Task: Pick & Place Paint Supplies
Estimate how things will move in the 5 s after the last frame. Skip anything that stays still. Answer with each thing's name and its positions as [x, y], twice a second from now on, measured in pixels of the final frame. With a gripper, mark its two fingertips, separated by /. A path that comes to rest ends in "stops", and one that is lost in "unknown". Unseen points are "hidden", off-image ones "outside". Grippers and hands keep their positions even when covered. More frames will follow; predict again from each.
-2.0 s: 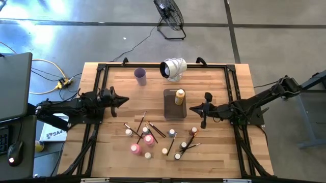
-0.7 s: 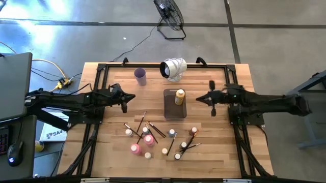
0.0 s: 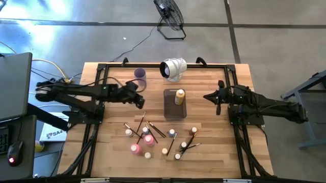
thin dark paintbrush: [142, 121] [142, 121] [142, 121] [142, 121] [142, 121] [142, 121] [142, 121] [141, 122] [139, 122] [138, 117] [137, 104]
robot's left gripper: [143, 97]/[143, 97] [143, 105]/[143, 105] [144, 108]/[147, 109] [143, 106]/[148, 109] [143, 107]/[147, 110] [143, 110]/[148, 113] [144, 110]/[146, 111] [144, 110]/[145, 111] [145, 110]/[145, 110] [144, 105]/[144, 105] [143, 92]/[143, 92]

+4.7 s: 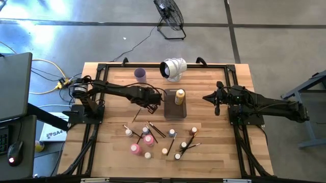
thin dark paintbrush: [138, 113] [137, 98] [136, 82] [135, 70] hidden hidden hidden hidden hidden hidden hidden
robot's left gripper: [145, 100]/[145, 100] [142, 87]/[142, 87] [140, 68]/[140, 68] [142, 51]/[142, 51] [143, 56]/[143, 56] [143, 60]/[143, 60] [142, 62]/[142, 62] [141, 59]/[144, 61] [149, 56]/[151, 58] [155, 65]/[155, 65] [147, 73]/[147, 73]

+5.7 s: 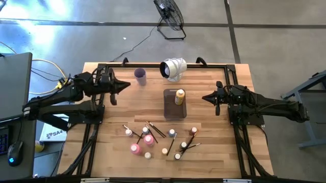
robot's left gripper: [131, 83]/[131, 83] [130, 80]/[130, 80] [128, 93]/[128, 93] [128, 98]/[128, 98] [123, 102]/[123, 102] [125, 104]/[125, 104] [129, 110]/[129, 110] [128, 118]/[128, 118] [127, 120]/[127, 120] stops

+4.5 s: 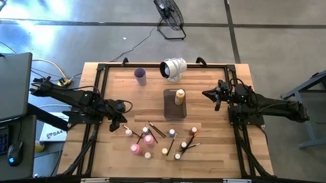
robot's left gripper: [127, 121]/[127, 121] [127, 121]/[127, 122] [135, 123]/[135, 123] [134, 126]/[134, 126] [137, 128]/[137, 128] [140, 127]/[140, 127] [137, 115]/[137, 116] [134, 114]/[134, 114] stops
robot's right gripper: [202, 92]/[202, 92] [201, 93]/[201, 93] [200, 96]/[200, 96] [197, 99]/[197, 99] [196, 98]/[196, 98] [193, 106]/[193, 106] [180, 118]/[180, 118] [170, 129]/[170, 129] [163, 133]/[163, 133] [160, 138]/[160, 138] [158, 139]/[158, 139]

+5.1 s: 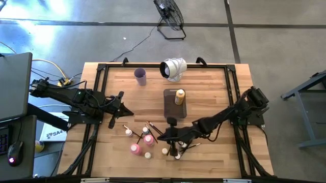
robot's left gripper: [134, 114]/[134, 114] [133, 116]/[133, 116] [134, 121]/[134, 121] [137, 129]/[137, 130] [138, 131]/[138, 131] [141, 133]/[141, 134] [142, 137]/[142, 137] [142, 139]/[142, 139] [142, 139]/[142, 139] [142, 140]/[142, 140] [144, 142]/[144, 142]

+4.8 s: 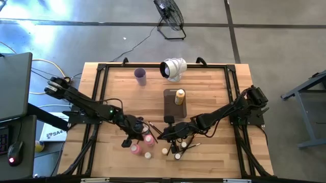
pink paint bottle with white cap: [149, 140] [151, 141] [153, 141] [154, 141] [154, 141] [154, 141] [154, 141] [154, 141] [154, 141] [154, 141] [158, 135]
robot's right gripper: [158, 138]/[158, 138] [158, 138]/[158, 138] [158, 138]/[158, 138] [159, 138]/[159, 138] [158, 139]/[158, 138] [158, 143]/[156, 135] [154, 143]/[153, 135] stops

